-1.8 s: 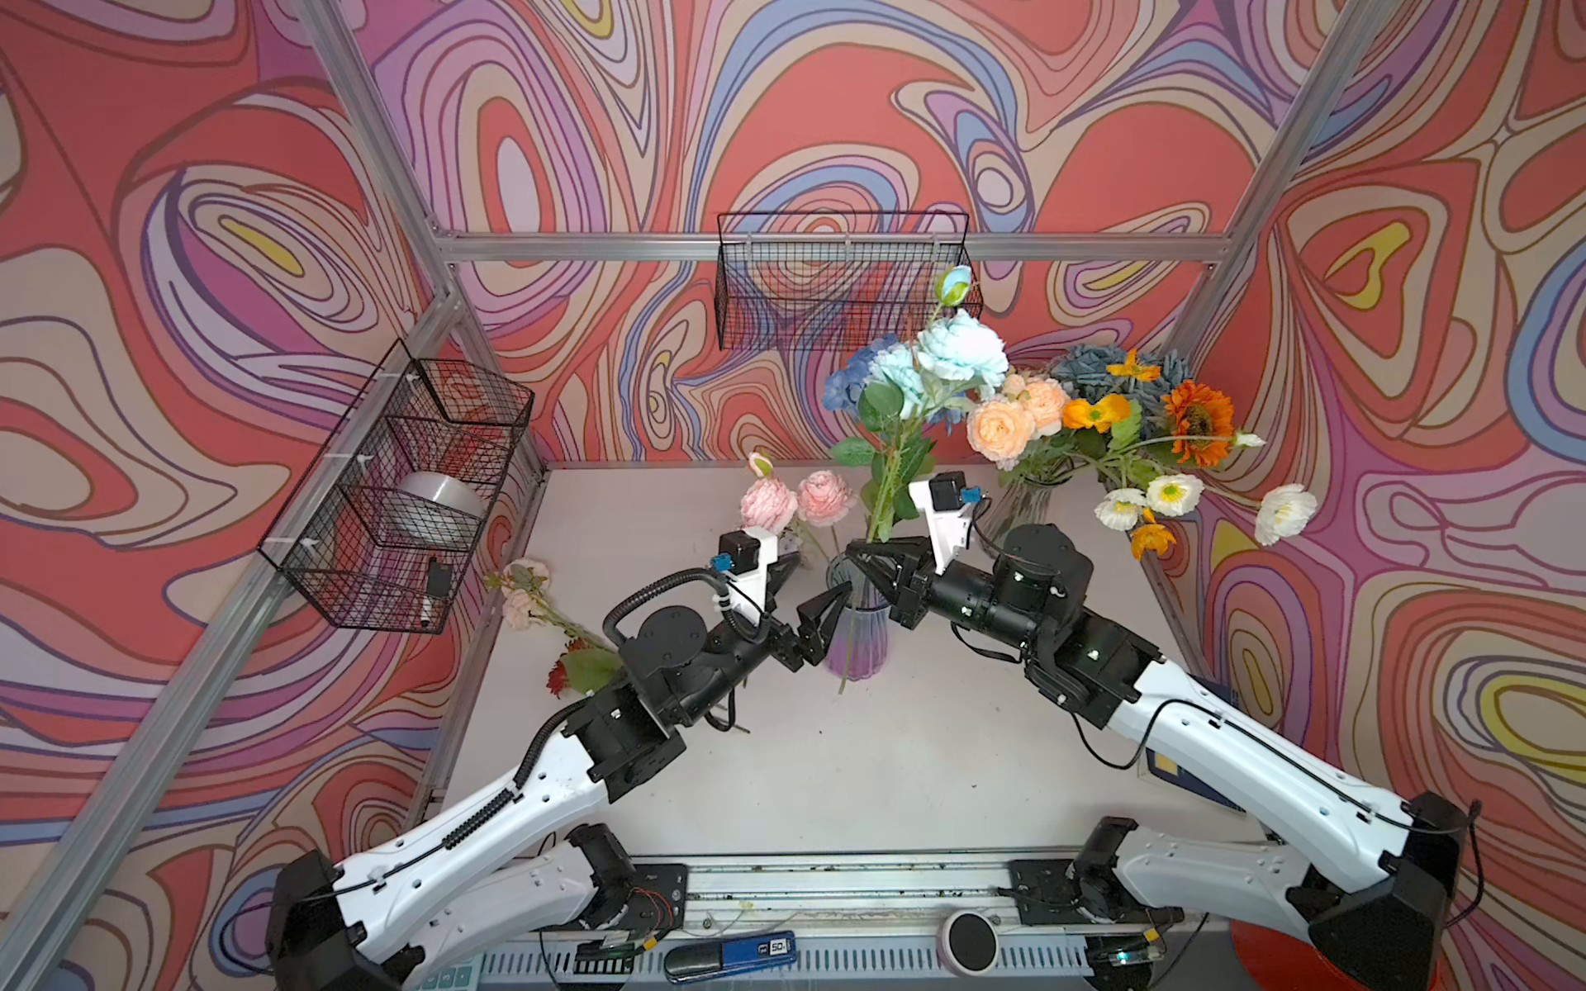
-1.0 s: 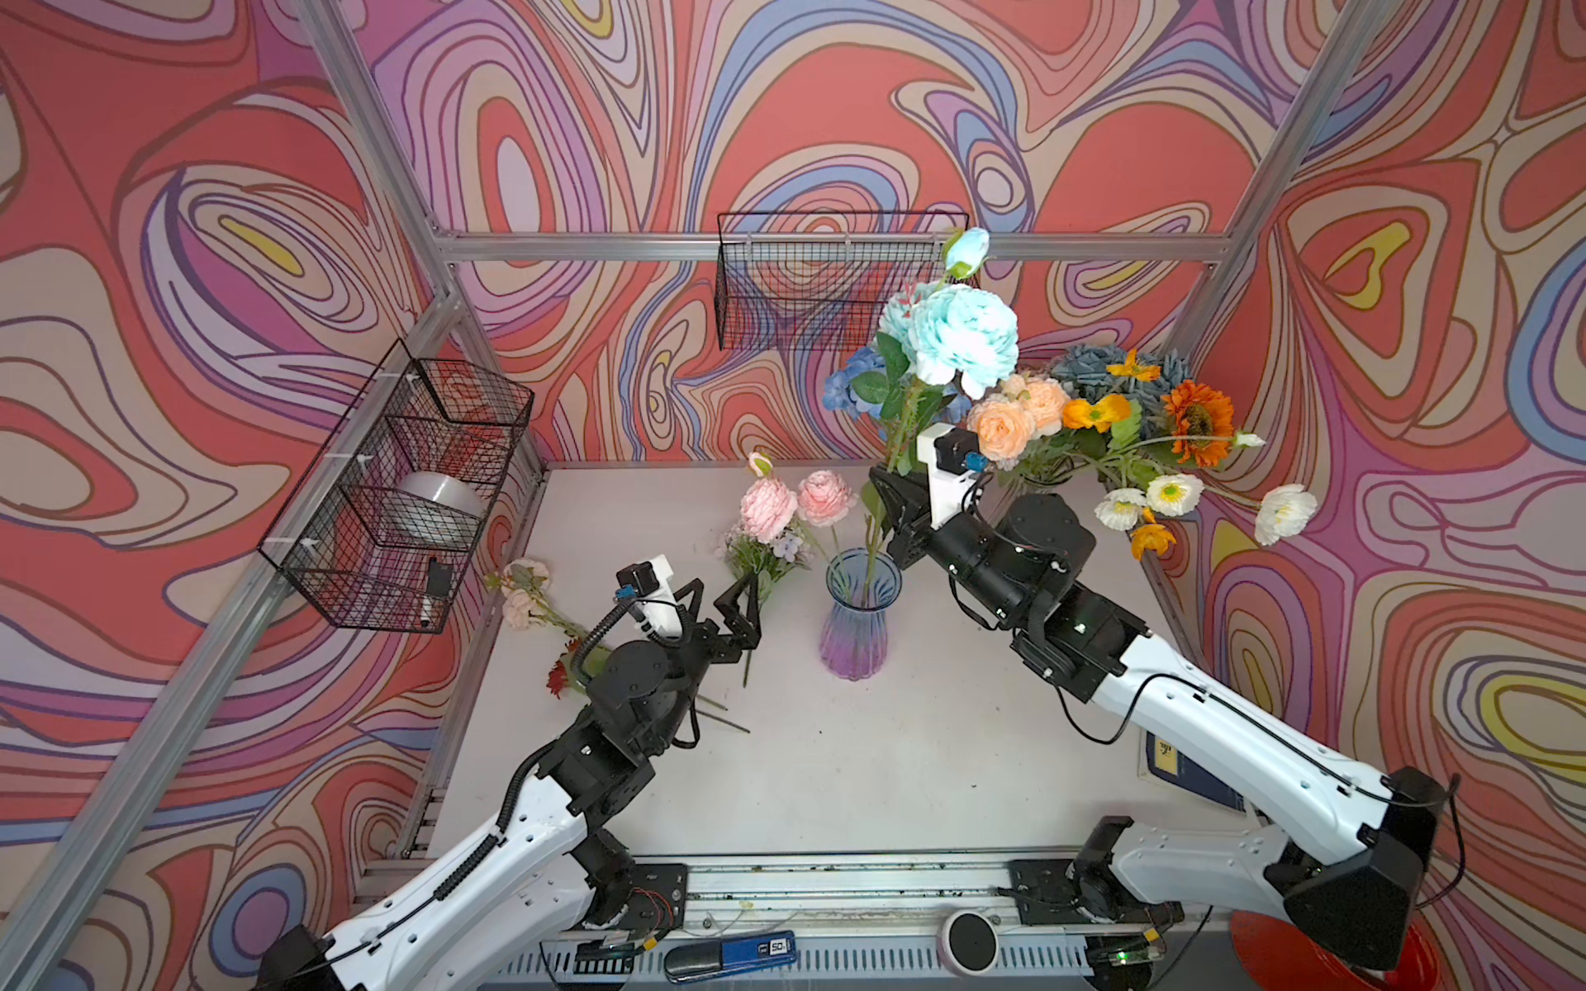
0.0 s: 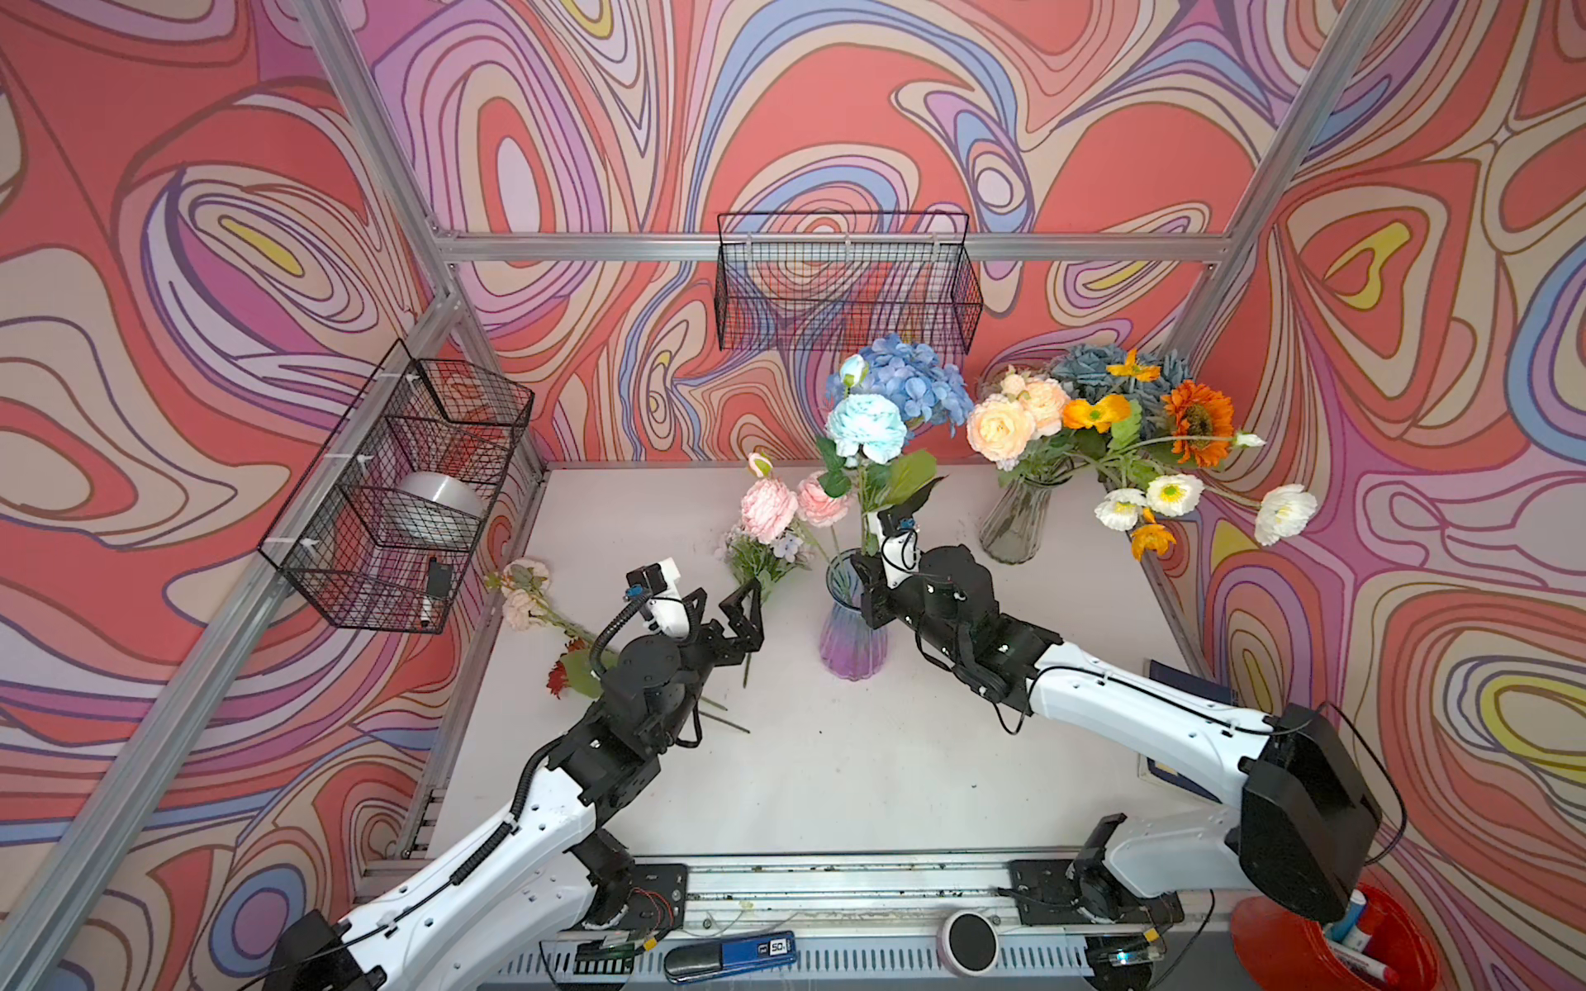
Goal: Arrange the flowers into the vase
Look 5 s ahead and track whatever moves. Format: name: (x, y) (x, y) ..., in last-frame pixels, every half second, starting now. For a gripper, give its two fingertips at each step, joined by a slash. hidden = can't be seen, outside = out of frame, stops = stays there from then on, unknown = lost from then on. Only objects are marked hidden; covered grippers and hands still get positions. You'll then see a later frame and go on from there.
light blue peony stem: (860, 466) (825, 491) (809, 507) stops
white and lilac flower bunch: (758, 575) (758, 575) (758, 575) (758, 575) (758, 575) (758, 575) (709, 528) (627, 463) (746, 441) (792, 452) (837, 464)
robot's left gripper: (705, 590)/(756, 581) (700, 601)/(752, 592) (705, 635)/(752, 630) (735, 628)/(772, 627) (751, 627)/(766, 627) (753, 629)/(757, 629) (723, 597)/(727, 596) (683, 545)/(688, 545) (770, 539)/(773, 541) (839, 566)/(843, 569) (850, 575)/(854, 578)
robot's right gripper: (852, 559)/(856, 557) (848, 567)/(867, 558) (857, 563)/(908, 541) (886, 566)/(949, 547) (904, 562)/(970, 545) (902, 563)/(969, 546) (894, 563)/(959, 545) (881, 562)/(944, 542) (852, 556)/(901, 524) (835, 560)/(866, 531) (834, 554)/(843, 545)

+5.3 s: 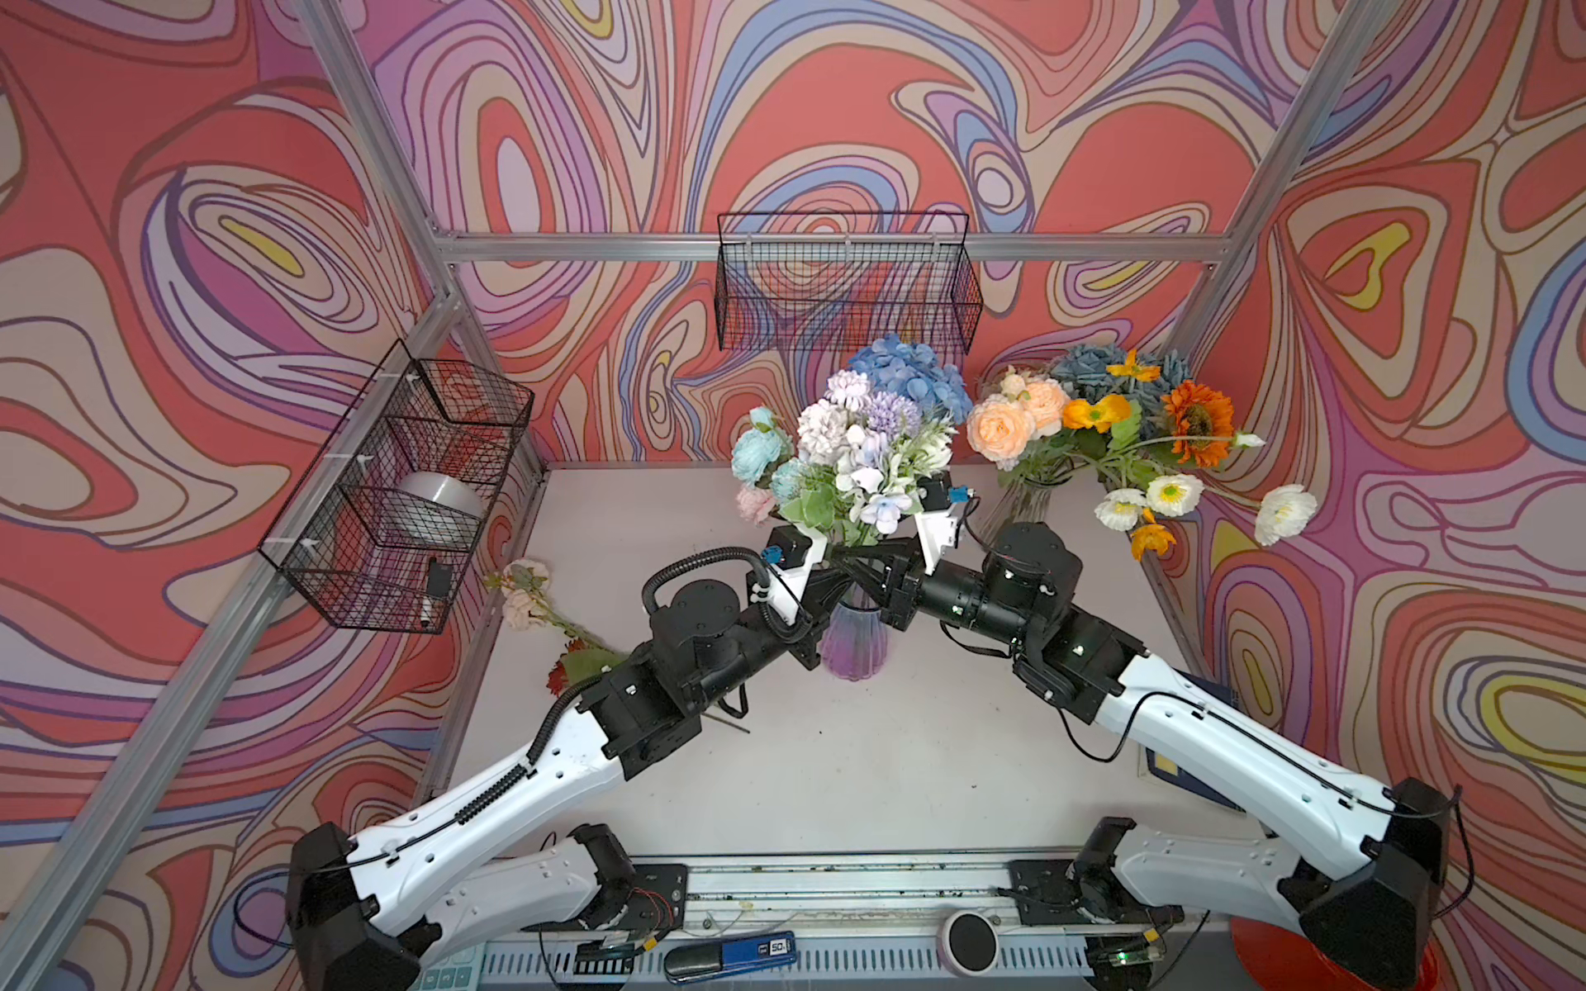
white and lilac flower bunch: (865, 471) (908, 463) (948, 459) (910, 484) (898, 515) (895, 518) (895, 531) (895, 548) stops
blue hydrangea stem: (895, 439) (891, 438) (885, 436) (890, 436) (892, 438) (890, 439) (877, 437) (862, 436) stops
robot's left gripper: (849, 573)/(853, 576) (763, 548)/(824, 575) (760, 553)/(815, 566) (773, 548)/(824, 557) (778, 541)/(827, 547) (772, 532)/(820, 536) (769, 532)/(816, 534) (716, 549)/(772, 545) (652, 664)/(702, 635) (645, 718)/(667, 694) (655, 704)/(673, 683)
robot's right gripper: (834, 551)/(836, 550) (873, 538)/(876, 536) (931, 508)/(935, 507) (890, 531)/(894, 529) (882, 562)/(885, 561) (875, 568)/(896, 560) (872, 586)/(917, 570) (863, 602)/(916, 579) (862, 621)/(914, 592) (868, 628)/(920, 597) (876, 625)/(928, 593)

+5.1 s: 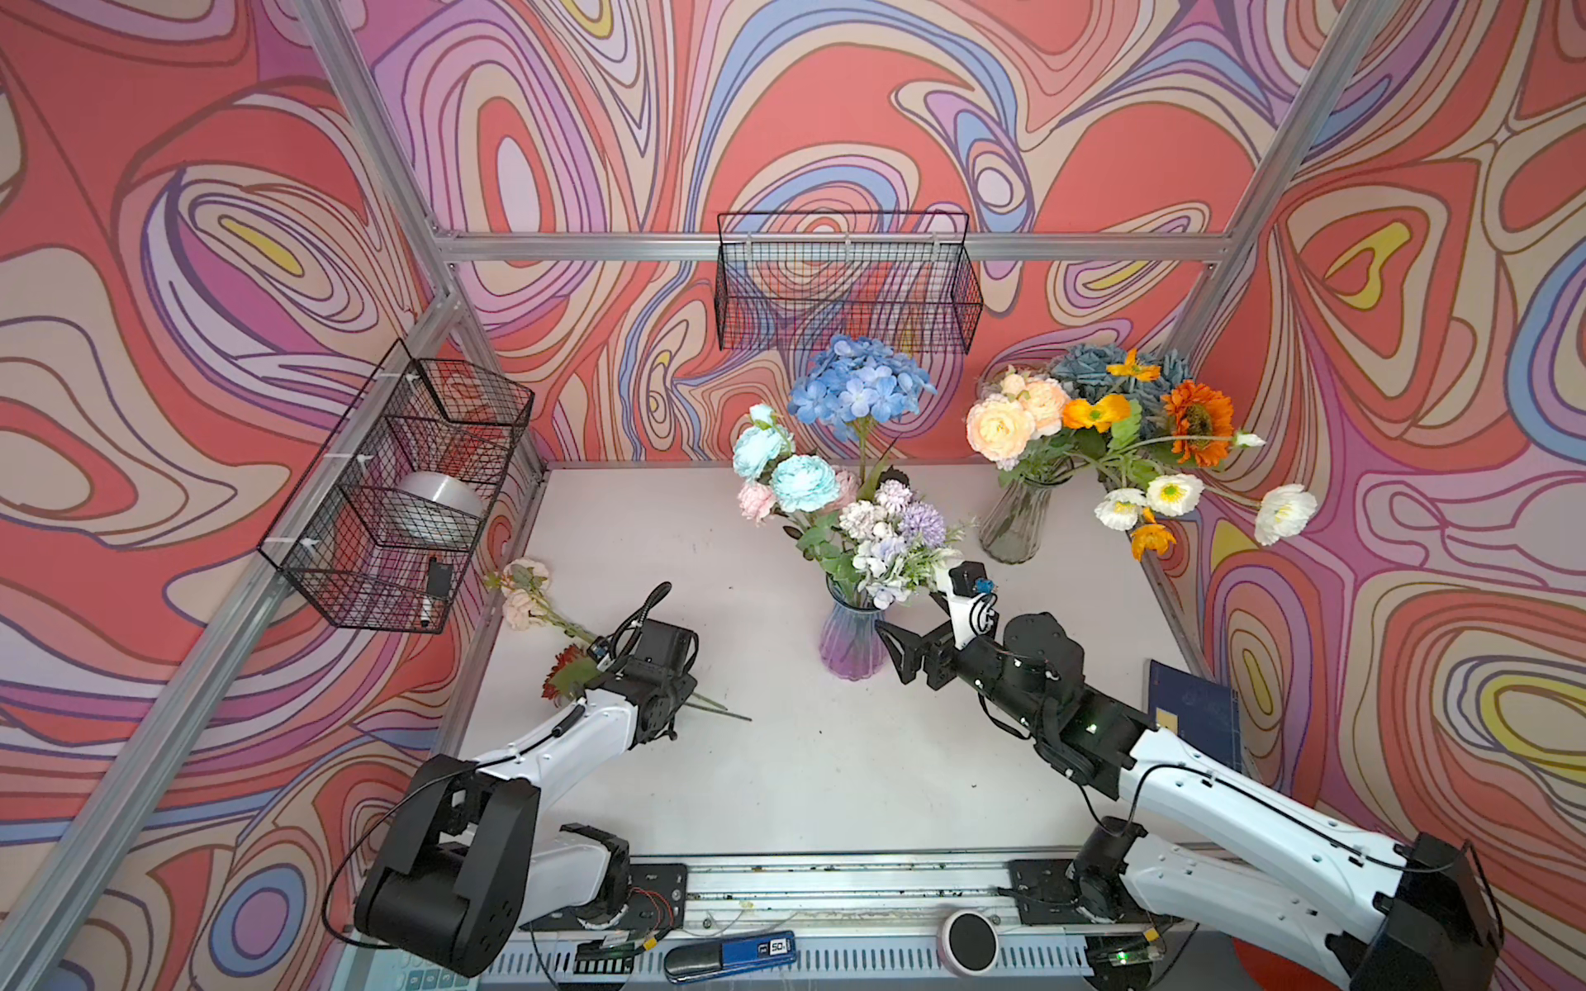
red gerbera stem: (612, 679) (624, 669) (629, 621) (644, 564) (712, 481) (783, 452) (855, 478) (875, 511) (875, 539) (864, 545) (858, 549)
robot's left gripper: (656, 702)/(671, 684) (661, 696)/(664, 693) (663, 678)/(665, 675) (675, 605)/(678, 603) (749, 532)/(753, 532) (820, 506)/(823, 507) (870, 521)/(874, 523) (879, 554)/(883, 555) (872, 579)/(875, 581) (848, 588)/(901, 615) (810, 613)/(871, 640)
robot's right gripper: (877, 623)/(930, 593) (878, 623)/(931, 592) (878, 636)/(929, 603) (876, 626)/(929, 595) (877, 564)/(936, 541) (886, 536)/(942, 522) (892, 535)/(947, 526) (896, 543)/(950, 534) (896, 546)/(950, 538) (892, 554)/(944, 544) (879, 580)/(933, 564)

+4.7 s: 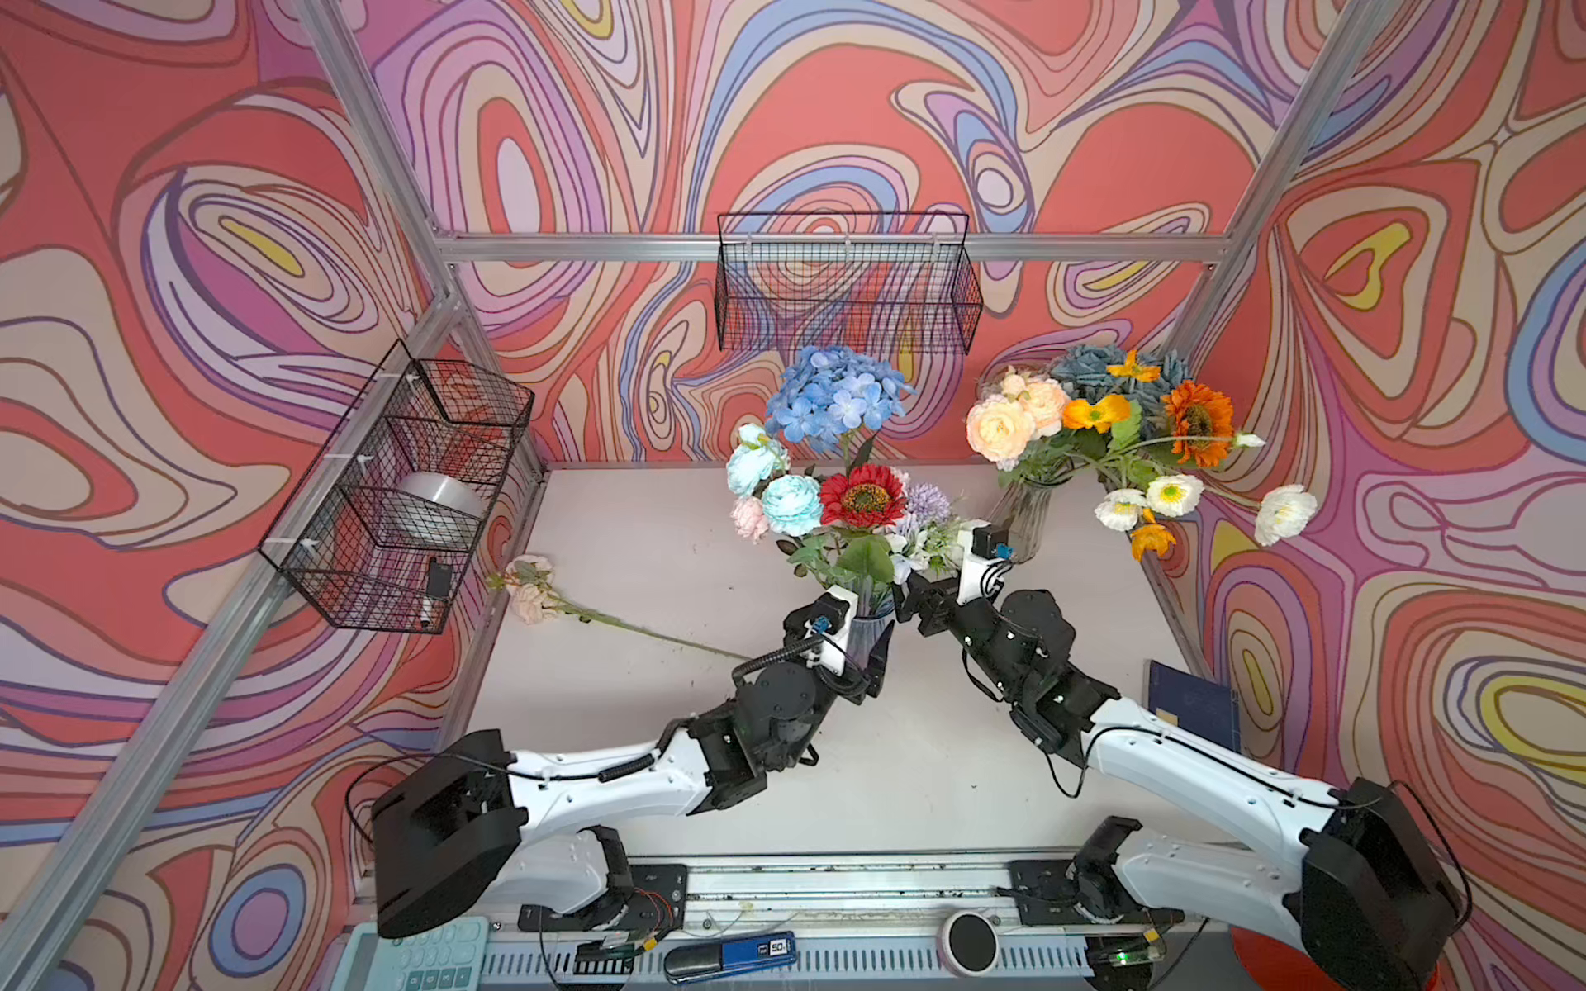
white and lilac flower bunch: (900, 545) (897, 555) (896, 557) (892, 553) (883, 542) (875, 533) (871, 532) (871, 539) stops
robot's left gripper: (837, 595)/(893, 623) (805, 614)/(866, 639) (799, 623)/(857, 644) (805, 618)/(863, 636) (802, 616)/(860, 633) (806, 610)/(863, 626) (807, 595)/(864, 610) (808, 593)/(866, 609) (757, 621)/(817, 634) (660, 642)/(721, 629) (613, 668)/(663, 632)
robot's right gripper: (888, 561)/(940, 548) (879, 600)/(931, 581) (910, 606)/(948, 583) (885, 561)/(905, 545) (857, 541)/(873, 527) (833, 545)/(851, 528) (835, 555)/(848, 544) (854, 583)/(869, 574) (862, 560)/(877, 550) (856, 551)/(861, 548) (860, 574)/(872, 567)

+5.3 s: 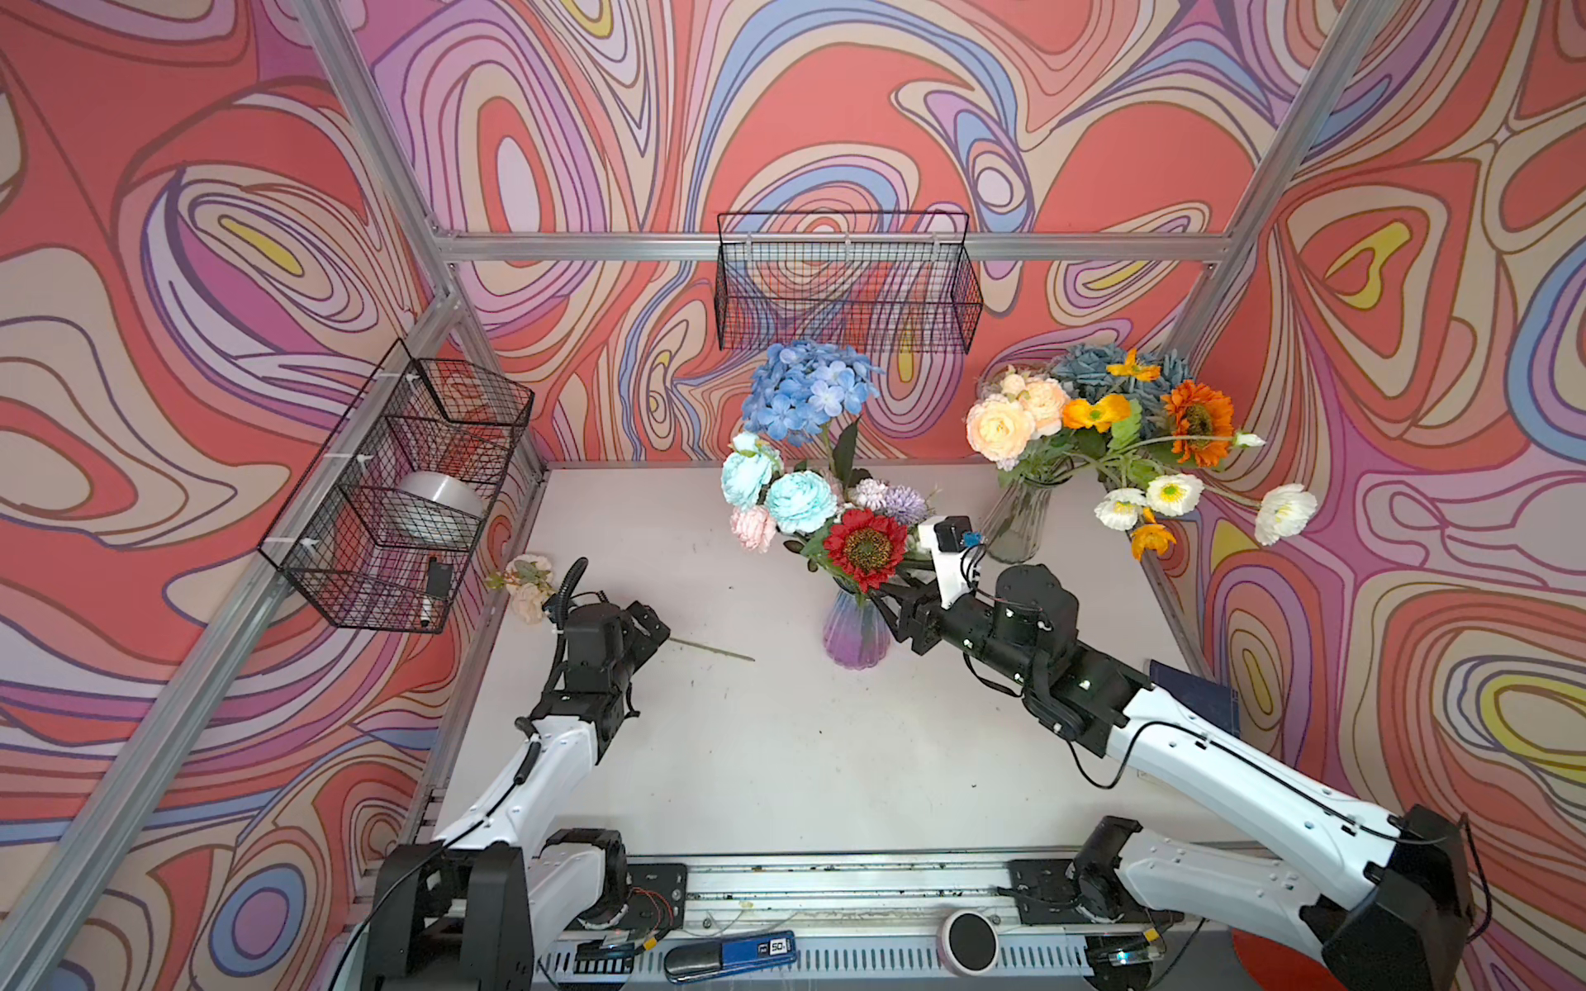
red gerbera stem: (860, 572) (860, 572) (860, 572) (860, 572) (860, 571) (856, 564) (853, 557) (859, 560) (870, 556) (882, 548) (887, 545)
peach peony stem: (580, 609) (580, 609) (581, 599) (586, 587) (598, 577) (600, 516) (602, 455) (652, 411) (733, 373) (798, 357) (840, 369)
robot's left gripper: (607, 653)/(650, 611) (613, 638)/(640, 606) (615, 621)/(631, 602) (623, 609)/(625, 607) (633, 603)/(636, 600) (640, 558)/(643, 555) (641, 527)/(645, 525) (674, 494)/(679, 494) (766, 490)/(771, 492) (829, 470)/(835, 472) (844, 459)/(850, 462)
robot's right gripper: (865, 584)/(894, 566) (887, 620)/(936, 589) (900, 631)/(952, 601) (907, 630)/(962, 601) (902, 639)/(957, 608) (866, 620)/(919, 586) (851, 580)/(907, 551) (852, 569)/(910, 543) (858, 563)/(910, 541) (875, 549)/(926, 531) (879, 548)/(929, 531)

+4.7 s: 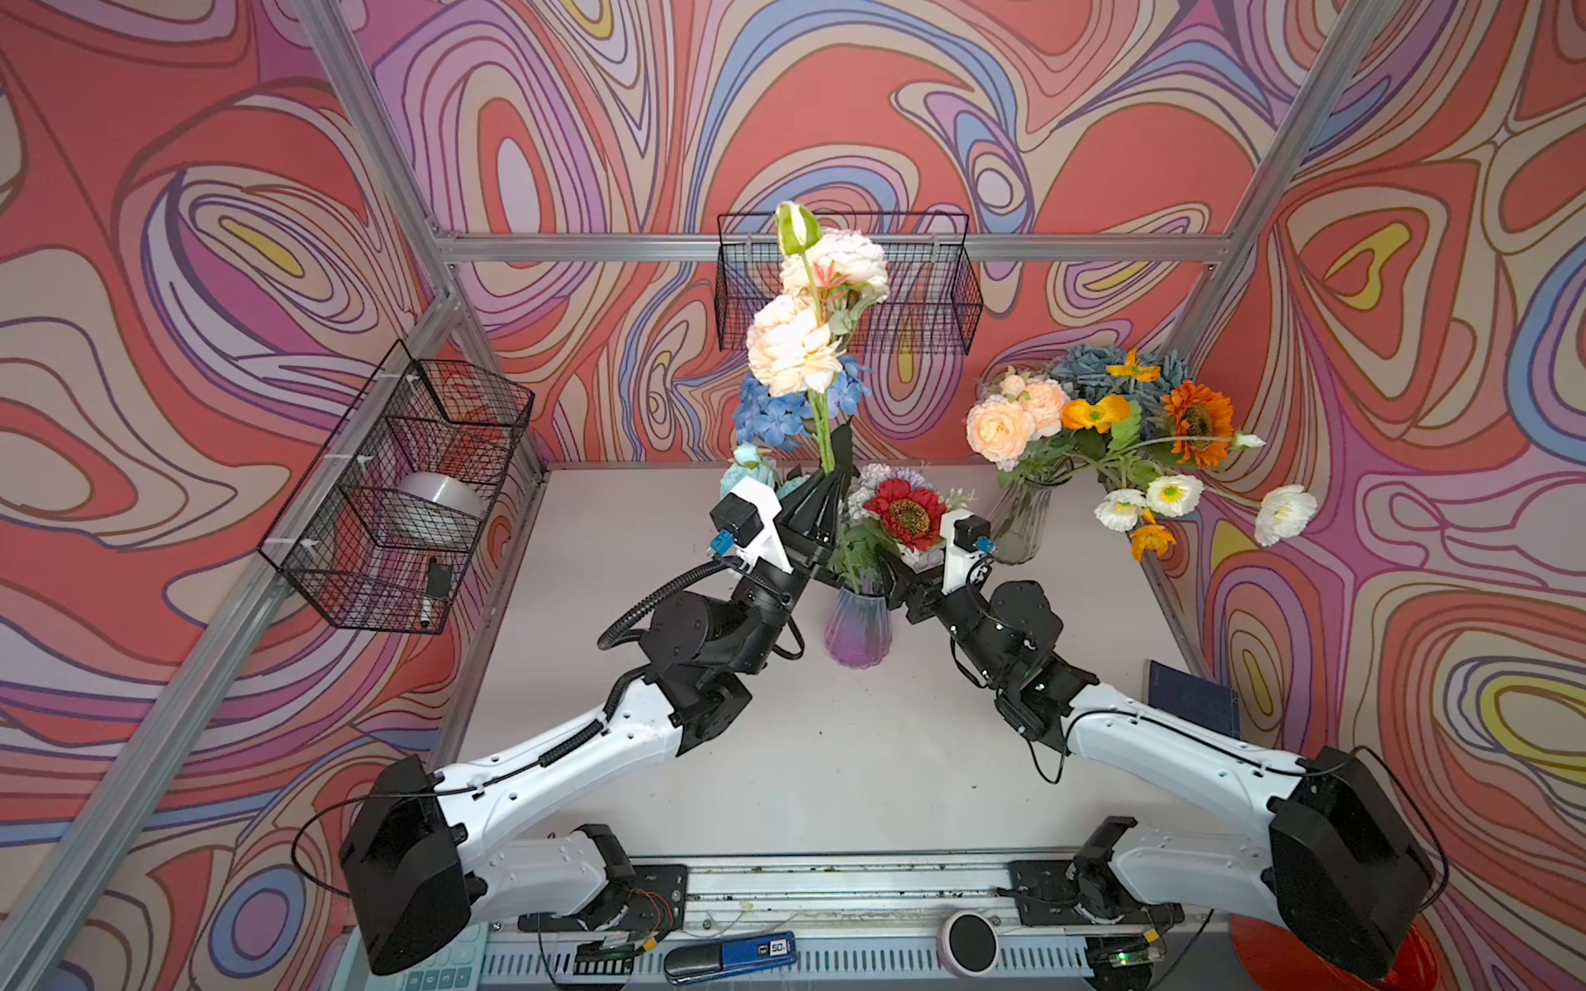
light blue peony stem: (803, 528) (803, 528) (801, 528) (800, 528) (797, 539) (796, 545) (796, 545) (796, 545) (796, 545) (791, 525) (731, 502)
white and lilac flower bunch: (895, 533) (895, 533) (895, 533) (895, 535) (891, 538) (886, 541) (885, 543) (885, 543) (885, 543) (873, 525) (810, 498)
red gerbera stem: (887, 545) (887, 545) (892, 547) (897, 550) (895, 557) (893, 560) (895, 569) (897, 574) (897, 575) (889, 559) (830, 531)
peach peony stem: (818, 357) (855, 378) (883, 423) (887, 482) (890, 533) (897, 566) (892, 565) (890, 565) (890, 565) (880, 539) (816, 509)
blue hydrangea stem: (813, 448) (813, 448) (813, 448) (813, 448) (803, 458) (798, 463) (798, 463) (798, 463) (798, 463) (786, 447) (726, 426)
pink rose stem: (803, 548) (803, 548) (803, 548) (803, 550) (801, 565) (800, 572) (800, 572) (800, 572) (800, 572) (797, 554) (740, 530)
blue and purple glass vase: (860, 607) (860, 607) (860, 607) (860, 607) (862, 610) (862, 615) (862, 617) (862, 617) (862, 617) (854, 603) (805, 574)
robot's left gripper: (836, 466)/(841, 468) (856, 463)/(861, 466) (872, 496)/(877, 499) (877, 545)/(883, 547) (868, 564)/(884, 570) (832, 553)/(882, 571) (807, 598)/(867, 624) (763, 635)/(827, 650) (707, 640)/(769, 637) (686, 637)/(747, 628) (666, 641)/(728, 628)
robot's right gripper: (878, 547)/(929, 529) (879, 548)/(929, 532) (880, 548)/(931, 531) (881, 548)/(930, 533) (879, 555)/(927, 539) (879, 569)/(928, 550) (889, 608)/(938, 578) (869, 636)/(914, 606) (848, 612)/(893, 583) (834, 592)/(866, 570) (780, 557)/(812, 534)

